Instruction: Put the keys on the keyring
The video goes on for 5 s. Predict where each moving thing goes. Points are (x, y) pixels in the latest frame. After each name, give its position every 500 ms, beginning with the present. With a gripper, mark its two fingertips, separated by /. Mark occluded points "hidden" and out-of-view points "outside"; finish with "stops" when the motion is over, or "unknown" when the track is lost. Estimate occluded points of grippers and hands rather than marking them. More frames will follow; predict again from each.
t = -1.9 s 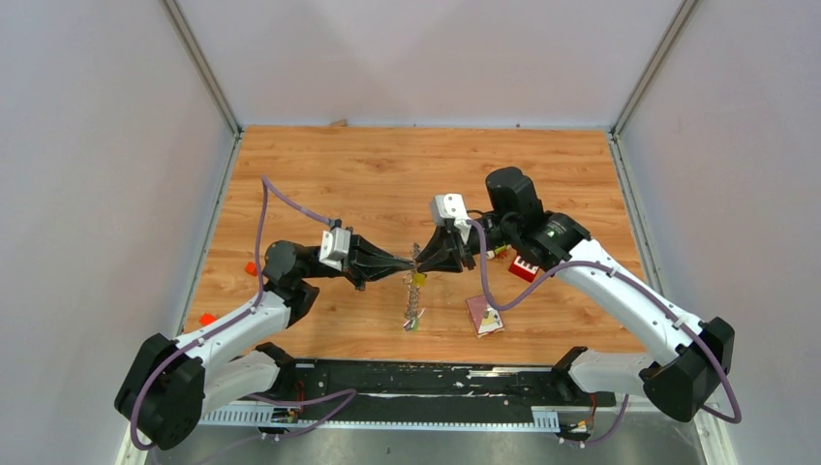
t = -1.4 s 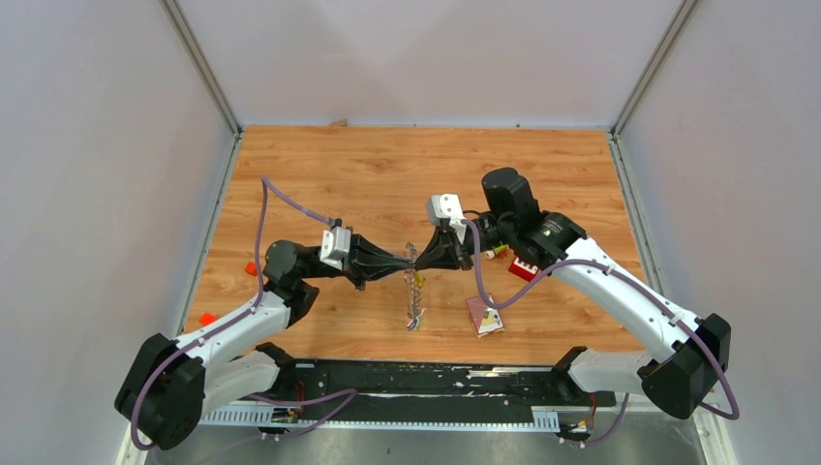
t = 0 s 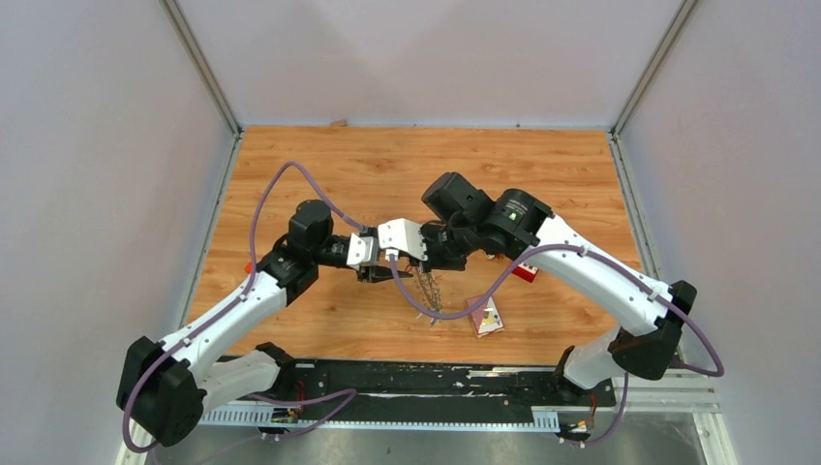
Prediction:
robot's right gripper: (429, 265)/(429, 263) (432, 261)/(431, 260) (430, 262)/(430, 260) (428, 262)/(427, 261) (427, 262)/(427, 261) (427, 262)/(427, 260) (443, 259)/(444, 236) (428, 265)/(426, 244) (427, 262)/(425, 255) (426, 263)/(426, 261) (427, 264)/(426, 263)

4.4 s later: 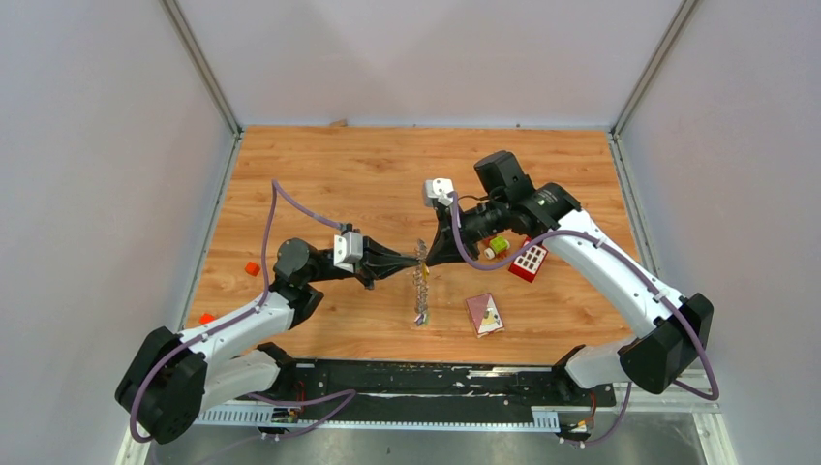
robot's right gripper: (426, 263)/(426, 261) (427, 264)/(426, 263) (426, 265)/(426, 264) (423, 268)/(423, 267) (427, 273)/(425, 263) (429, 279)/(425, 263) (423, 273)/(420, 259) (422, 273)/(421, 266) (420, 271)/(419, 268) (422, 268)/(422, 267) (433, 266)/(433, 265)

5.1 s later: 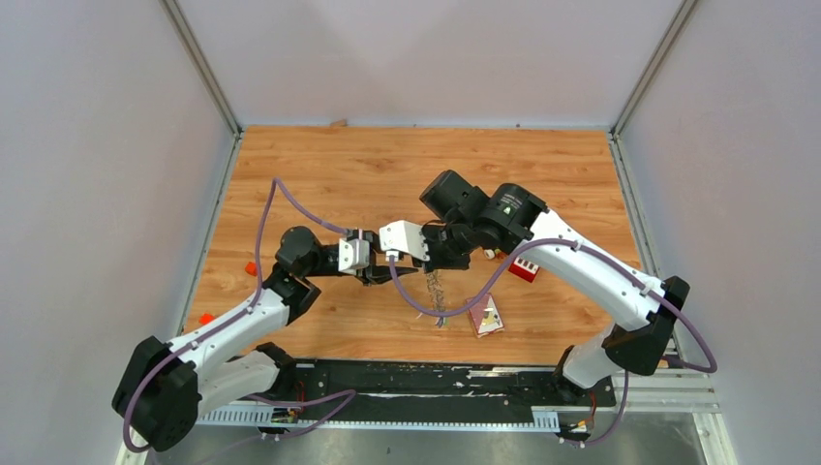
robot's right gripper: (435, 266)/(435, 265) (432, 265)/(432, 263) (431, 265)/(431, 263) (431, 265)/(430, 263) (431, 265)/(430, 264) (429, 269)/(428, 257) (442, 271)/(441, 248) (431, 263)/(429, 246) (426, 266)/(425, 260) stops

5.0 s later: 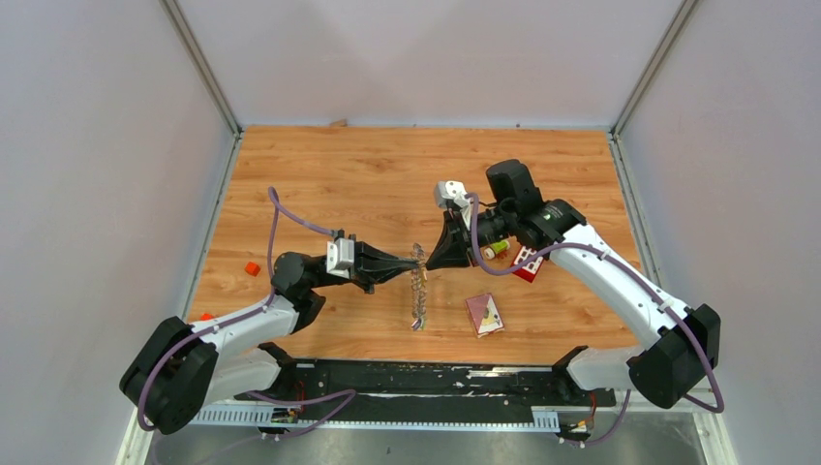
robot's right gripper: (426, 267)/(426, 265) (426, 269)/(426, 268) (429, 273)/(428, 267) (437, 279)/(434, 261) (426, 277)/(425, 269) (423, 274)/(423, 272) (426, 280)/(424, 266) (428, 266)/(426, 252) (425, 265)/(424, 255) stops

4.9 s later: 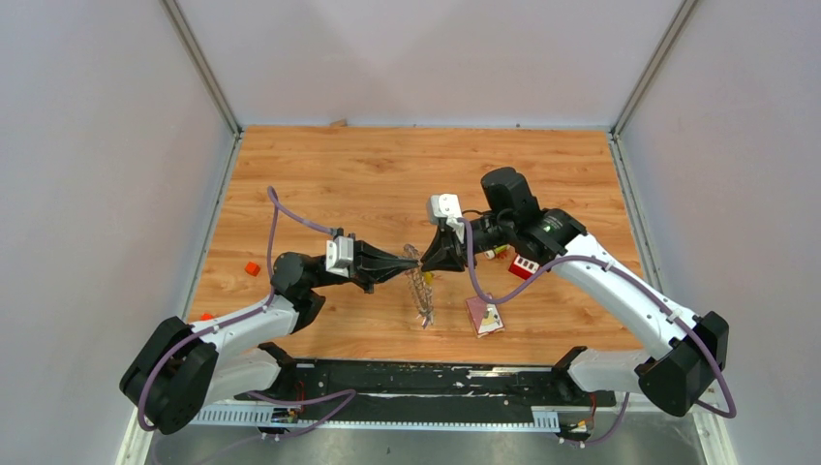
robot's right gripper: (421, 268)/(420, 263) (421, 266)/(421, 264) (427, 264)/(427, 263) (435, 268)/(435, 266) (435, 268)/(435, 267) (433, 267)/(433, 266) (432, 267)/(432, 266) (432, 270)/(431, 263) (445, 268)/(444, 248) (432, 273)/(430, 258) (429, 270)/(428, 264)

